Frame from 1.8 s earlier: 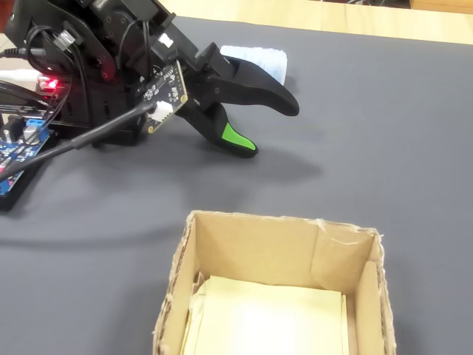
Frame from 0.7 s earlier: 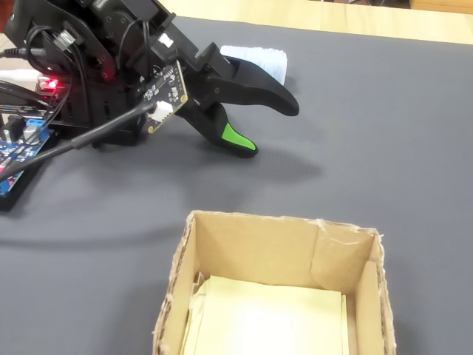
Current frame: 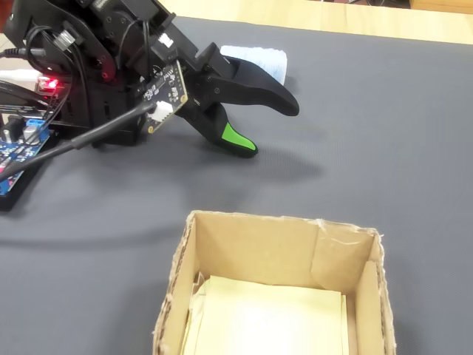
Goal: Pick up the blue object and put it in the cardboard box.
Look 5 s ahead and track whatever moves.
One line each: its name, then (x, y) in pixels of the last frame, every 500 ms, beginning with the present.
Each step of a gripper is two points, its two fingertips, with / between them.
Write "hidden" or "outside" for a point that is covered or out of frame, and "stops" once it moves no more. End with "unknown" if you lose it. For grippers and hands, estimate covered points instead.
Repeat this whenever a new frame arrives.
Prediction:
black robot gripper: (297, 113)/(256, 152) (297, 113)/(256, 152) (297, 113)/(256, 152) (297, 113)/(256, 152) (298, 112)/(257, 152) (283, 108)/(273, 109) (263, 98)/(294, 52) (265, 81)/(293, 44) (227, 83)/(248, 50) (221, 85)/(244, 53) (233, 92)/(256, 59)

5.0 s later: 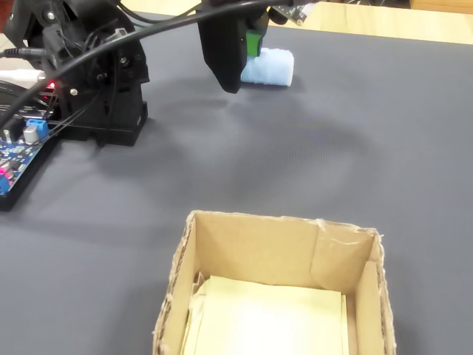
light blue rolled cloth: (260, 67) (273, 66) (276, 65) (278, 64) (283, 59) (291, 64) (306, 70) (347, 54) (317, 107) (276, 177) (265, 239)
black robot gripper: (233, 92)/(256, 59) (242, 96)/(267, 59) (245, 83)/(270, 44) (248, 84)/(275, 47) (258, 86)/(282, 49) (277, 86)/(291, 57) (294, 86)/(303, 63) (353, 36)/(334, 66) (329, 92)/(300, 114) (287, 178)/(258, 175) (276, 248)/(259, 228)

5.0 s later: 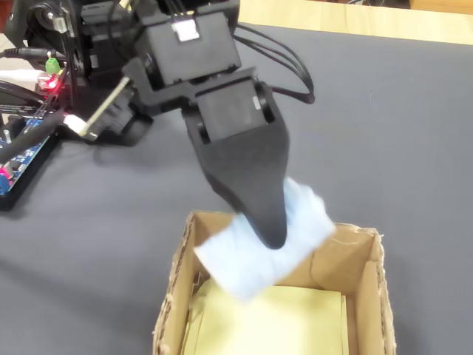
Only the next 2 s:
light blue rolled cloth: (265, 239) (287, 352) stops
black robot gripper: (276, 248)/(259, 228) (313, 227)/(286, 231) (400, 22)/(359, 86) (357, 60)/(316, 115) (315, 98)/(273, 144)

